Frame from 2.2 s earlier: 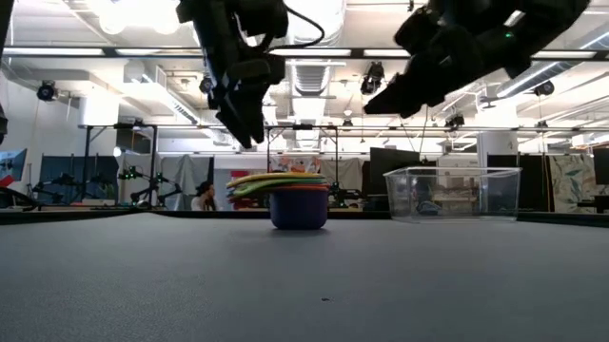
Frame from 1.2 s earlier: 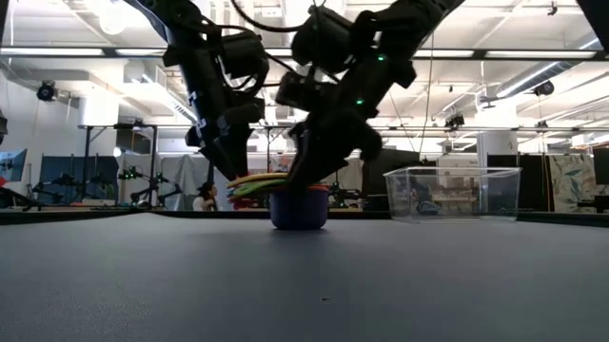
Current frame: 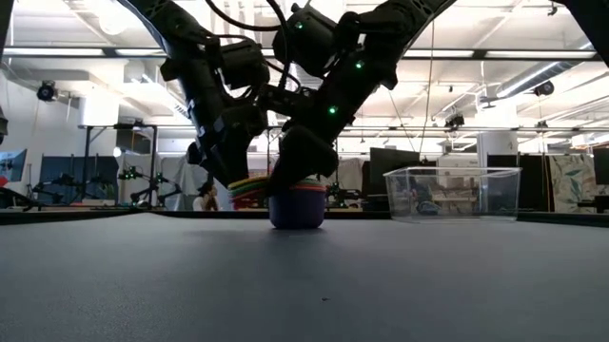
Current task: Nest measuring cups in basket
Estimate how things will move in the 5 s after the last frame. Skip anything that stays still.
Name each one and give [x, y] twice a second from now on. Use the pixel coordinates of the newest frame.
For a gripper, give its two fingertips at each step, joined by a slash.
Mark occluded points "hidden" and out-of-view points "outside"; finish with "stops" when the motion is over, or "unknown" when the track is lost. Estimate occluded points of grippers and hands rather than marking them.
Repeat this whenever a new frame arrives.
stack of colorful measuring cups: [288, 199] [288, 199] [288, 199] [288, 199] [291, 198] [295, 198] [305, 198] [319, 191] [331, 178] [318, 187] [312, 199]
robot's left gripper: [239, 194]/[246, 190] [231, 188]/[237, 185] [249, 157]/[253, 151] [254, 170]/[266, 158] [243, 199]/[259, 198] [256, 200]/[267, 199] [269, 205]/[274, 205] [289, 204]/[294, 204] [304, 187]/[310, 187] [275, 195]/[280, 194] [267, 196]/[277, 192]
robot's right gripper: [269, 196]/[269, 194] [287, 178]/[287, 178] [346, 115]/[345, 116] [372, 91]/[371, 93] [373, 93]/[372, 94] [373, 94]/[372, 96] [376, 99]/[375, 100] [376, 100]/[375, 101] [379, 112]/[378, 113] [378, 116]/[378, 117] [382, 126]/[383, 126]

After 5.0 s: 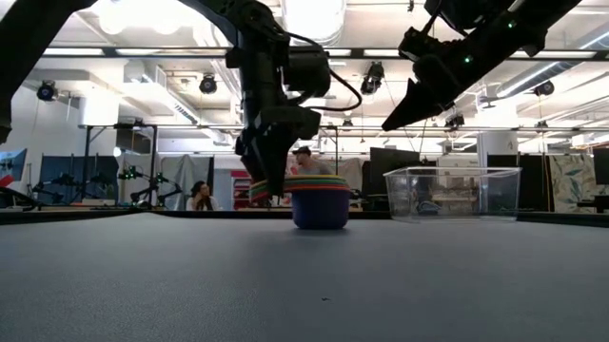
stack of colorful measuring cups: [312, 199] [312, 199] [312, 199] [312, 199] [311, 200] [311, 201] [312, 201] [313, 201] [316, 201] [331, 199] [340, 197]
robot's left gripper: [267, 196]/[277, 192] [274, 151]/[282, 144] [272, 156]/[273, 155] [256, 185]/[256, 185] [256, 203]/[256, 203] [285, 185]/[285, 185] [277, 182]/[277, 182] [272, 198]/[272, 198] [284, 215]/[284, 215] [295, 217]/[295, 217] [294, 212]/[294, 212]
robot's right gripper: [382, 126]/[383, 126] [382, 128]/[382, 129] [385, 137]/[385, 137] [359, 179]/[359, 179] [348, 201]/[348, 201] [331, 192]/[331, 192] [345, 172]/[345, 172] [352, 197]/[352, 197] [344, 200]/[344, 200] [331, 190]/[331, 190] [347, 176]/[347, 176]

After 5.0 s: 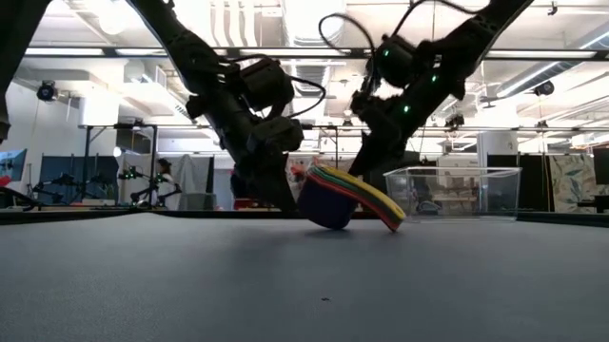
robot's left gripper: [294, 212]/[294, 212] [289, 171]/[289, 171] [315, 136]/[315, 136] [327, 156]/[327, 156] [320, 169]/[320, 169] [318, 148]/[318, 148] [314, 139]/[314, 139] [313, 141]/[313, 141] [313, 141]/[313, 141] [322, 149]/[322, 149] [337, 175]/[337, 175]
robot's right gripper: [347, 176]/[347, 176] [369, 144]/[370, 144] [364, 144]/[366, 150] [364, 129]/[366, 134] [365, 132]/[367, 136] [360, 130]/[365, 137] [352, 138]/[363, 147] [352, 167]/[363, 169] [353, 178]/[364, 178] [353, 166]/[364, 168] [358, 161]/[368, 163]

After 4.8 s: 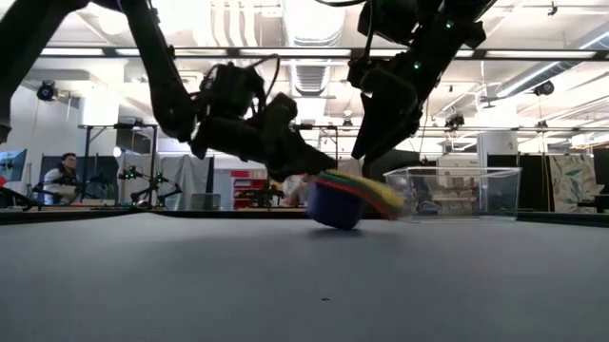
stack of colorful measuring cups: [345, 199] [353, 199] [353, 199] [353, 199] [353, 199] [354, 199] [354, 199] [351, 197] [364, 163] [380, 135] [410, 146]
robot's left gripper: [336, 165]/[336, 165] [334, 174]/[334, 174] [334, 174]/[334, 174] [334, 174]/[334, 174] [334, 174]/[334, 174] [334, 175]/[334, 175] [334, 175]/[334, 175] [327, 160]/[327, 160] [298, 138]/[298, 138] [294, 131]/[294, 131] [294, 131]/[294, 131]
robot's right gripper: [355, 158]/[365, 162] [357, 160]/[370, 165] [359, 165]/[374, 171] [363, 171]/[380, 174] [369, 206]/[385, 199] [369, 201]/[383, 196] [376, 203]/[383, 199] [381, 201]/[384, 197] [382, 176]/[383, 172] [404, 135]/[405, 131] [429, 139]/[430, 136]

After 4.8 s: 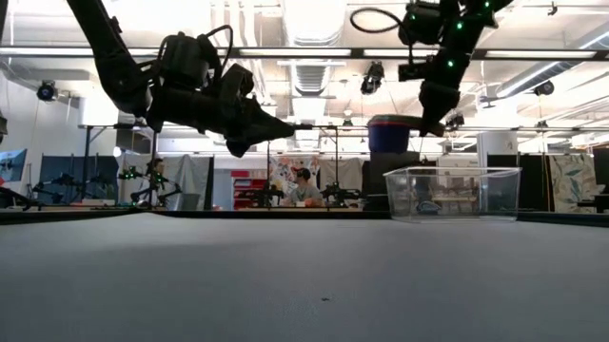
stack of colorful measuring cups: [397, 131] [429, 167] [434, 199] stops
robot's left gripper: [294, 131]/[294, 131] [294, 132]/[294, 132] [294, 132]/[294, 132] [294, 133]/[294, 133] [293, 134]/[293, 134] [277, 94]/[277, 94] [222, 62]/[222, 62] [197, 69]/[197, 69] [186, 92]/[186, 92] [188, 106]/[188, 106] [183, 116]/[183, 116]
robot's right gripper: [418, 130]/[419, 127] [446, 159]/[447, 155] [452, 192]/[451, 188] [447, 179]/[446, 174] [429, 132]/[432, 132] [418, 66]/[419, 67] [438, 55]/[438, 56] [457, 63]/[458, 63] [466, 97]/[466, 97] [464, 120]/[465, 121] [464, 121]/[465, 121]

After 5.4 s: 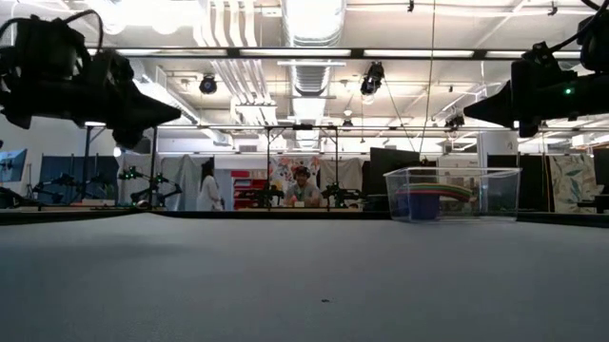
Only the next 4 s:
robot's left gripper: [180, 114]/[180, 114] [164, 91]/[164, 91] [162, 98]/[162, 98] [159, 95]/[159, 95] [160, 99]/[160, 99] [159, 96]/[159, 96] stops

